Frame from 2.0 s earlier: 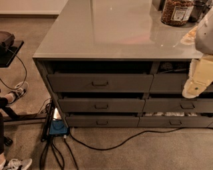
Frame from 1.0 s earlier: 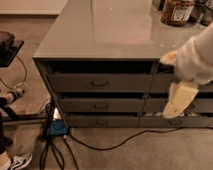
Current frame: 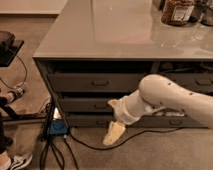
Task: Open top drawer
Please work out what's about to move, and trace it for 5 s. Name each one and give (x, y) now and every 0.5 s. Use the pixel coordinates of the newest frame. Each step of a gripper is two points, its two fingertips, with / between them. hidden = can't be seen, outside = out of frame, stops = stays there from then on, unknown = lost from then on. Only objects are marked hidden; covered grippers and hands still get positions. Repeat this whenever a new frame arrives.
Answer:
robot gripper: (109, 102)/(106, 144) (106, 97)/(100, 134) (109, 90)/(102, 126) (115, 84)/(109, 119) (121, 79)/(115, 114) (126, 74)/(122, 109) (132, 70)/(128, 104) (134, 68)/(132, 101) (133, 68)/(131, 99) (131, 68)/(128, 99) (130, 68)/(127, 99)

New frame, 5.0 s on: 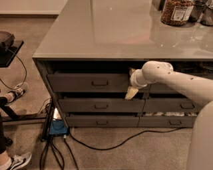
robot gripper: (130, 68)/(127, 99) (129, 68)/(127, 98) (129, 68)/(126, 98) (128, 69)/(125, 91) (127, 71)/(124, 88) (126, 74)/(124, 87) (126, 74)/(124, 88) (126, 75)/(124, 88) (126, 77)/(124, 90) (126, 77)/(125, 91) (126, 79)/(125, 92)

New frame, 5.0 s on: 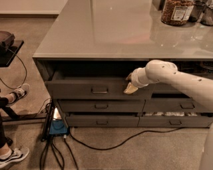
robot gripper: (126, 79)/(125, 92) (126, 81)/(125, 94) (126, 83)/(125, 96) (126, 84)/(125, 96) (126, 85)/(125, 96) (126, 86)/(125, 98) (126, 86)/(124, 98) (127, 82)/(124, 98) (130, 71)/(124, 99) (131, 66)/(126, 102) (130, 62)/(126, 94)

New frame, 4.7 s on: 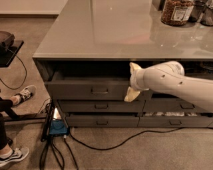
gray drawer: (100, 85) (100, 85) (100, 85) (100, 85) (100, 85) (100, 85) (100, 85) (100, 85) (100, 85) (100, 87) (100, 90)
robot gripper: (130, 63)/(126, 101) (130, 62)/(127, 90) (133, 66)/(131, 84) (138, 73)/(137, 80) (137, 74)/(137, 78) (134, 74)/(134, 77) (131, 74)/(130, 76) (130, 73)/(130, 76) (131, 70)/(130, 77) (132, 67)/(129, 80) (134, 66)/(130, 87)

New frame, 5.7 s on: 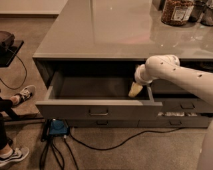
gray drawer: (100, 95) (99, 96) (99, 98) (99, 99) (99, 99) (99, 101) (99, 105) (98, 107) (98, 109) (98, 112) (97, 116)
robot gripper: (136, 65)/(131, 96) (135, 71)/(133, 101) (135, 72)/(134, 103) (136, 74)/(136, 105) (137, 79)/(140, 109) (136, 83)/(139, 113) (135, 86)/(140, 120) (137, 91)/(139, 124) (137, 95)/(139, 129) (139, 99)/(139, 136) (141, 104)/(140, 145)

